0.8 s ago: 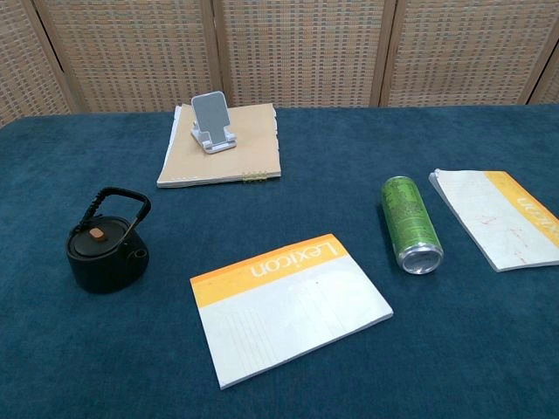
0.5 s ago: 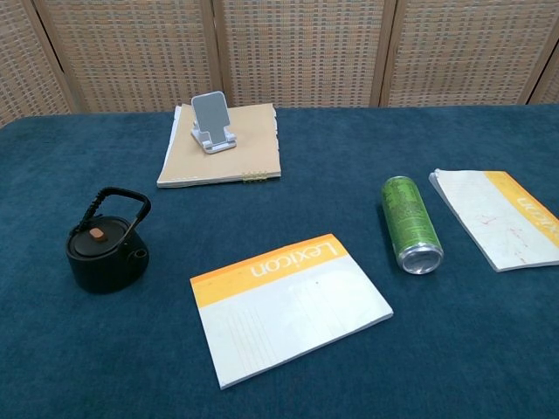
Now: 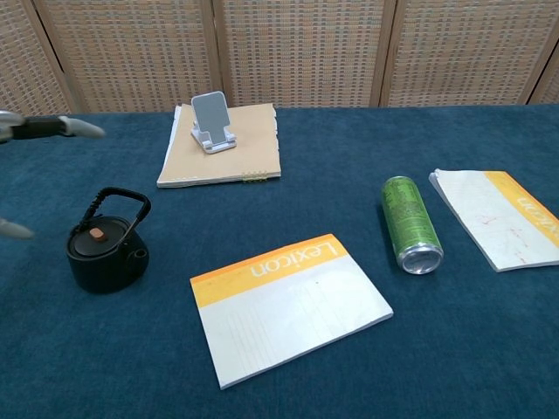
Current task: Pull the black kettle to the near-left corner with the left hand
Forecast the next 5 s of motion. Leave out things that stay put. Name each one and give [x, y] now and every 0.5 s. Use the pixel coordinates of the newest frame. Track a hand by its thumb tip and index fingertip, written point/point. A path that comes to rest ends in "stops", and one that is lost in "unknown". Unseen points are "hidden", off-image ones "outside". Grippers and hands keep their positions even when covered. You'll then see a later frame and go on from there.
black kettle: [107, 247] [107, 247] [100, 254] [86, 265] [82, 269] [80, 271] [80, 271] [80, 271] [82, 272] [83, 275] [72, 283]
left robot hand: [32, 235]/[104, 134] [83, 250]/[149, 161] [108, 258]/[170, 178] [63, 265]/[140, 178] [4, 289]/[90, 193] [0, 299]/[54, 243] [0, 299]/[44, 270] [0, 304]/[45, 282] [0, 308]/[48, 297] [0, 310]/[45, 311] [0, 310]/[0, 309]

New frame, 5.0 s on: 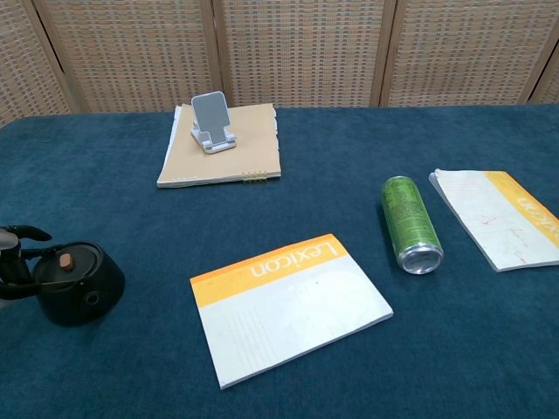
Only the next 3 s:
black kettle: [72, 283] [16, 304] [21, 303] [13, 277] [5, 257] [6, 232] [16, 208]
left robot hand: [0, 310]/[0, 309] [8, 318]/[12, 295] [0, 299]/[0, 285] [3, 265]/[0, 255] [5, 241]/[0, 233] [20, 221]/[9, 214] [42, 201]/[23, 194]

